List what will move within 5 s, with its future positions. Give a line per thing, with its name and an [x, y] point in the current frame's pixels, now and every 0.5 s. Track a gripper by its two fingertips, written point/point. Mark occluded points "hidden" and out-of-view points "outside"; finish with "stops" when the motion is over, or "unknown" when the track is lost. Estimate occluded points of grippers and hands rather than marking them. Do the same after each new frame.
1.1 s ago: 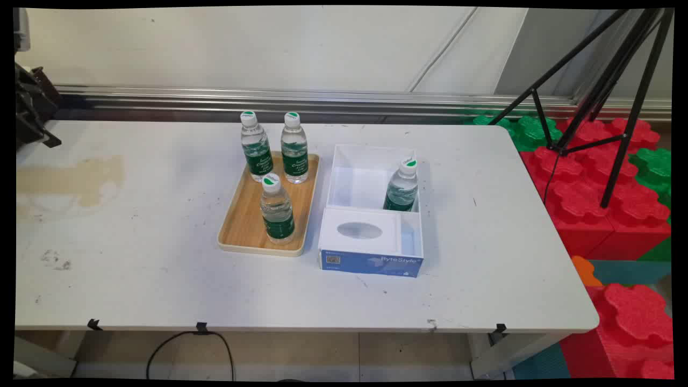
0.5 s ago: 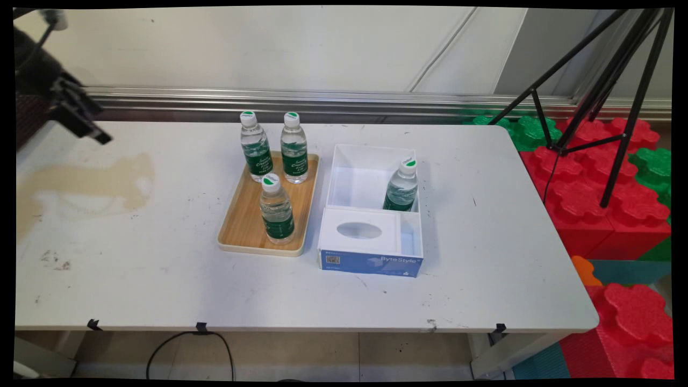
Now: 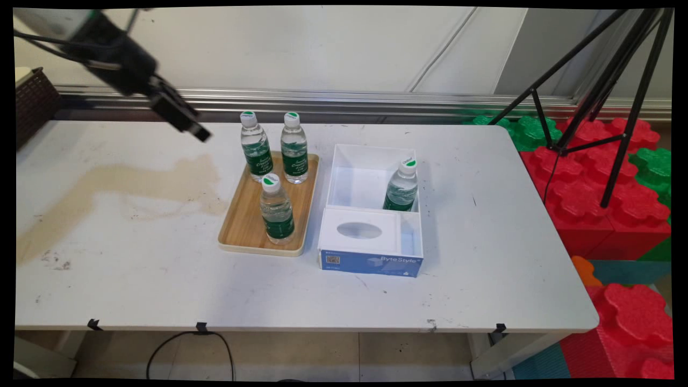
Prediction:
water bottle with green label: [401, 193] [401, 193] [401, 193] [401, 193] [401, 193] [402, 192] [397, 183] [378, 154] [359, 125] [322, 108] [250, 114]
black robot gripper: [205, 137]/[197, 114] [280, 152]/[273, 128] [334, 171]/[328, 144] [369, 188]/[361, 159] [386, 193]/[378, 166] [401, 197]/[395, 172] [408, 192]/[401, 168] [389, 161]/[382, 139] [370, 130]/[363, 110] [332, 112]/[327, 92] [259, 118]/[255, 97]

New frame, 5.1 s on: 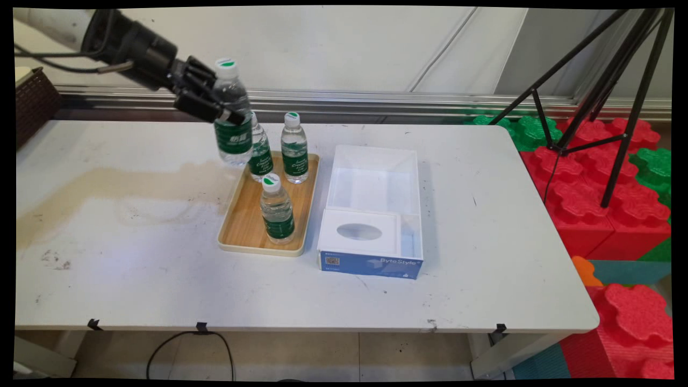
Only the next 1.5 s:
water bottle with green label: [231, 116] [229, 141] [234, 161] [239, 180]
black robot gripper: [240, 119]/[237, 98] [236, 143]/[234, 120] [240, 162]/[238, 140] [246, 182]/[244, 160]

